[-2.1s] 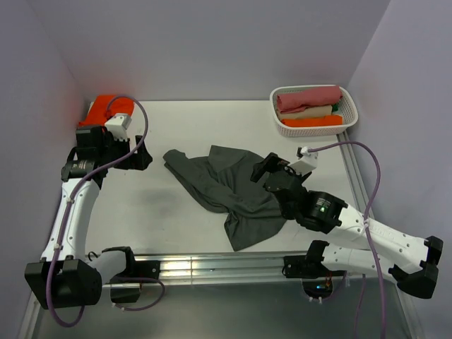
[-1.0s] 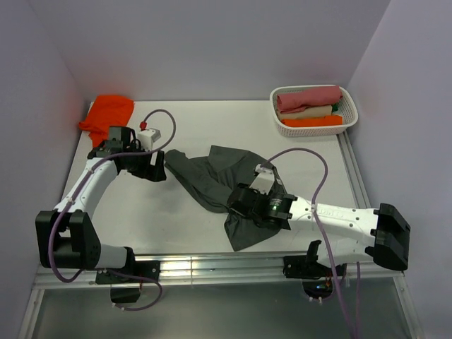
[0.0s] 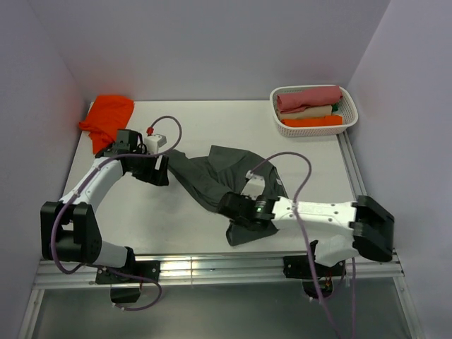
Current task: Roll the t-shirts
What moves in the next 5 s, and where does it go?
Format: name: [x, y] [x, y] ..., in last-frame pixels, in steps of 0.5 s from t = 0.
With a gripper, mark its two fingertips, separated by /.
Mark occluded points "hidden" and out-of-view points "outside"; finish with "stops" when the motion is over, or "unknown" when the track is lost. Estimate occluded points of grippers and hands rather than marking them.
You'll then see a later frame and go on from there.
dark grey t-shirt: [232, 189] [227, 180] [233, 176] [234, 175] [234, 175] [232, 172] [221, 156] [206, 155] [200, 151] [204, 106] [203, 97]
robot's left gripper: [153, 178]/[168, 183] [163, 180]/[173, 184] [165, 165]/[176, 168] [176, 148]/[186, 152] [184, 157]/[192, 160] [187, 152]/[187, 152] [147, 120]/[147, 120] [124, 123]/[124, 123] [124, 96]/[124, 96] [130, 63]/[130, 63] [109, 75]/[109, 75]
robot's right gripper: [237, 214]/[237, 214] [253, 180]/[253, 180] [270, 151]/[270, 151] [266, 153]/[266, 153] [264, 154]/[264, 154] [267, 154]/[267, 154] [272, 130]/[272, 130] [260, 109]/[260, 109] [255, 85]/[255, 85] [243, 67]/[243, 67] [267, 68]/[267, 68]

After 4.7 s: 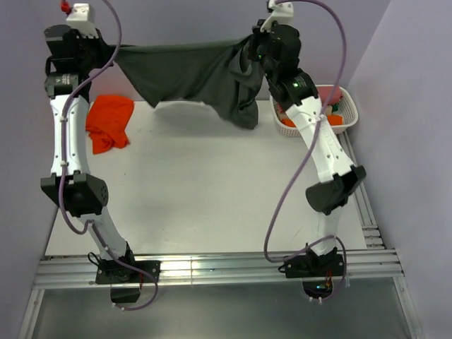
dark grey t-shirt: [201, 76] [205, 116] [206, 151] [206, 151] [206, 151] [209, 154] [212, 157] stops
robot's left gripper: [111, 49]/[111, 49] [128, 139]/[128, 139] [137, 186]/[137, 186] [136, 183]/[138, 183] [136, 184]/[138, 184] [137, 185]/[137, 185] [136, 190]/[137, 190] [137, 202]/[142, 204] [139, 210]/[146, 213] [145, 210]/[145, 210] [139, 211]/[139, 211]
robot's right gripper: [252, 36]/[252, 36] [261, 139]/[261, 139] [246, 179]/[260, 181] [248, 188]/[261, 192] [254, 199]/[259, 201] [265, 200]/[265, 200] [280, 199]/[280, 199] [281, 205]/[281, 205] stops

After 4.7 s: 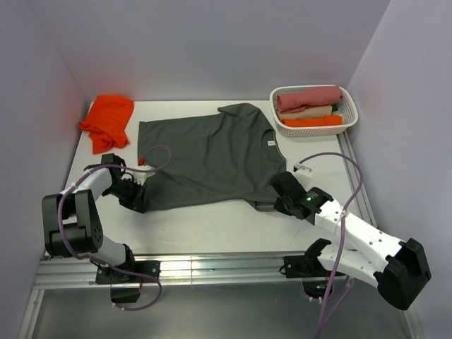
robot's left gripper: [144, 211]/[144, 211] [135, 213]/[135, 213] stops
robot's right gripper: [280, 205]/[280, 205] [282, 207]/[282, 207] [266, 209]/[270, 210] [246, 214]/[250, 215] [245, 215]/[250, 216] [248, 214]/[254, 215] [246, 211]/[252, 212] [249, 212]/[249, 212] [247, 216]/[247, 216] [244, 221]/[252, 221] [249, 218]/[258, 219]

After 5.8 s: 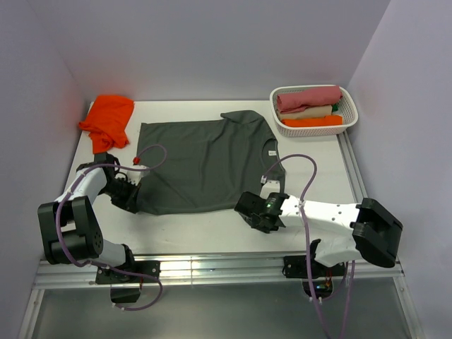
dark grey t-shirt: [213, 167] [213, 167] [213, 167] [212, 165] [210, 159] [210, 154] [210, 152] stops
robot's left gripper: [137, 211]/[137, 211] [137, 211]/[137, 211] [137, 211]/[137, 211] [133, 206]/[133, 206] [132, 195]/[132, 195] [137, 171]/[137, 171] [138, 166]/[138, 166] [137, 164]/[137, 164] [136, 162]/[139, 162] [127, 157]/[140, 159] [132, 180]/[144, 182]
robot's right gripper: [260, 223]/[269, 224] [263, 226]/[273, 227] [269, 230]/[271, 231] [270, 217]/[270, 217] [277, 194]/[277, 194] [275, 170]/[275, 170] [268, 152]/[268, 152] [267, 147]/[267, 147] [267, 145]/[268, 146] [264, 144]/[275, 145] [270, 175]/[280, 177]

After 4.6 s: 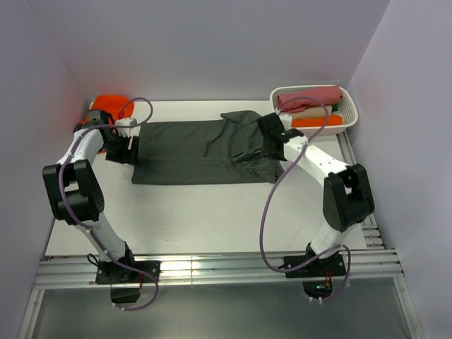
robot's left gripper: [126, 163]/[139, 165] [133, 180]/[145, 182] [136, 181]/[141, 181] stops
robot's right gripper: [269, 155]/[280, 157] [269, 174]/[277, 176] [271, 176]/[274, 177] [276, 170]/[278, 171] [276, 172]/[281, 173] [272, 173]/[276, 174] [274, 173]/[274, 173] [280, 166]/[280, 166] [280, 172]/[286, 173] [276, 177]/[281, 179] [281, 173]/[281, 173]

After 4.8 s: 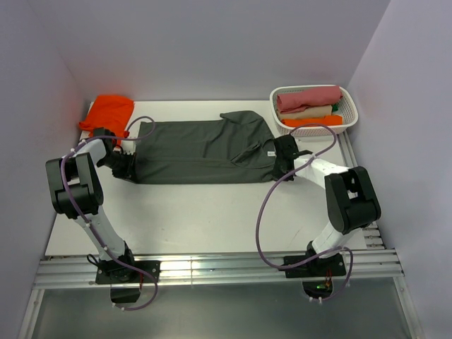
dark grey t-shirt: [209, 150] [208, 149] [209, 149] [209, 150] [209, 150] [209, 151] [211, 157] [210, 172] [210, 178] stops
robot's left gripper: [137, 182]/[137, 182] [137, 182]/[137, 182] [137, 182]/[137, 182] [137, 182]/[137, 182] [137, 182]/[137, 182] [137, 182]/[137, 182] [135, 192]/[135, 192] [131, 202]/[131, 202] [125, 206]/[135, 210] [121, 188]/[132, 192] [123, 183]/[133, 186]
robot's right gripper: [278, 178]/[278, 178] [282, 171]/[282, 171] [286, 176]/[292, 177] [280, 183]/[289, 187] [279, 177]/[290, 183] [283, 176]/[283, 176] [289, 179]/[289, 179] [285, 198]/[285, 198] [280, 201]/[289, 205] [255, 162]/[263, 164] [243, 172]/[252, 173]

